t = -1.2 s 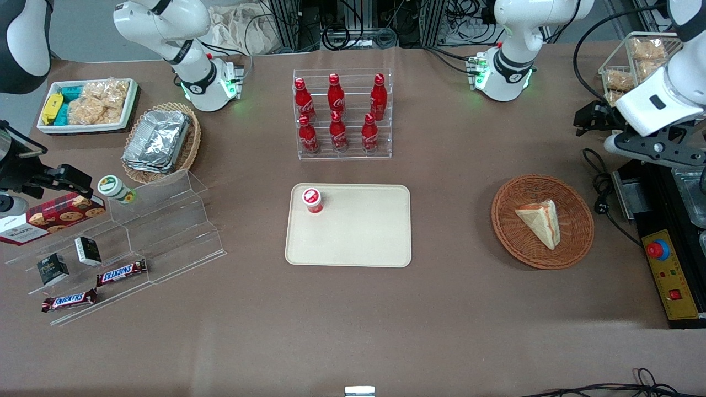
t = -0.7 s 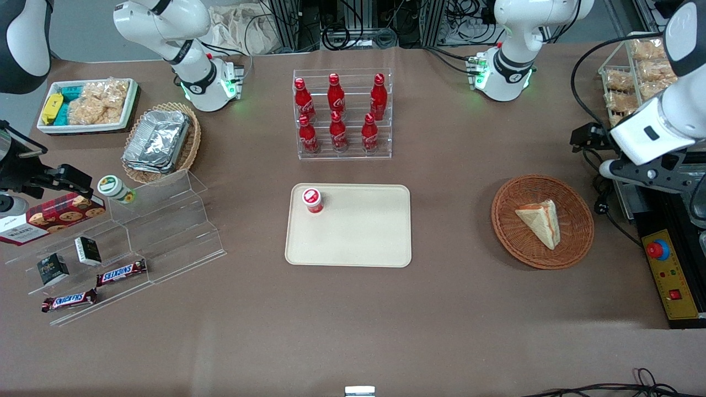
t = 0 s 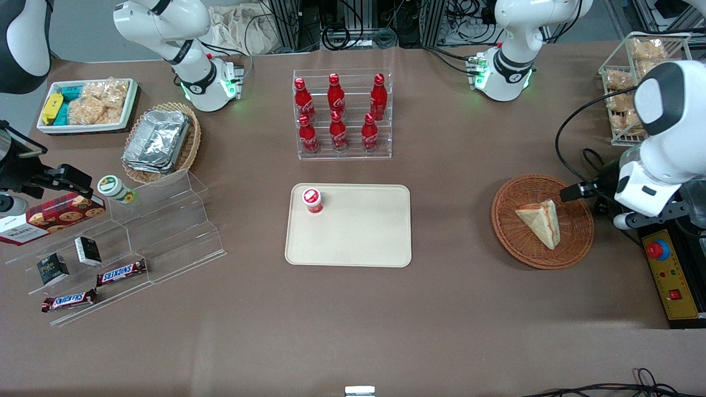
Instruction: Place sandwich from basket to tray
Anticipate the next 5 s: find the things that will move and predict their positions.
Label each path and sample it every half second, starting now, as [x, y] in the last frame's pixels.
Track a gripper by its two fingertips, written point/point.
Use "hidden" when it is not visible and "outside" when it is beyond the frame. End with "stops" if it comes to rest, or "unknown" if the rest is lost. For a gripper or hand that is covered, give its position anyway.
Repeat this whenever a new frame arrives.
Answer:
triangular sandwich: [541, 222] [541, 222] [541, 222] [541, 222] [549, 220] [560, 217] [546, 213] [468, 206] hidden hidden hidden
gripper: [565, 203]/[599, 194] [549, 220]/[569, 199] [546, 227]/[564, 206] [539, 230]/[556, 210] [546, 231]/[552, 223] [570, 222]/[574, 218] [546, 210]/[553, 208] [444, 202]/[450, 202] [403, 214]/[409, 213] [388, 219]/[393, 218] [379, 223]/[402, 221]

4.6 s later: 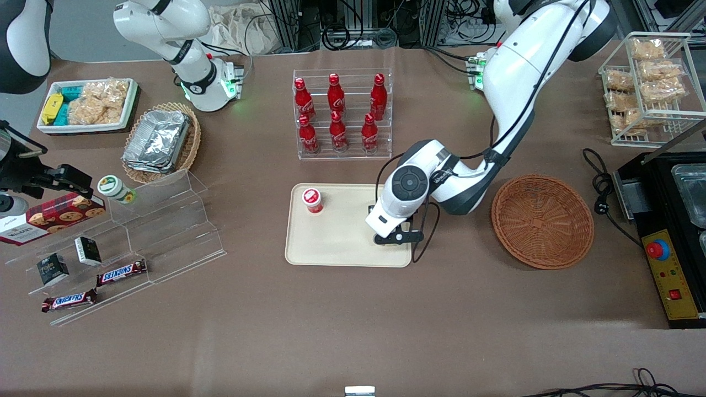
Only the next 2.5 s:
gripper: [386, 219]/[392, 218] [380, 224]/[407, 221] [447, 222]/[483, 219] [532, 203]/[572, 206] [552, 200]/[590, 204] [571, 202]/[611, 205]

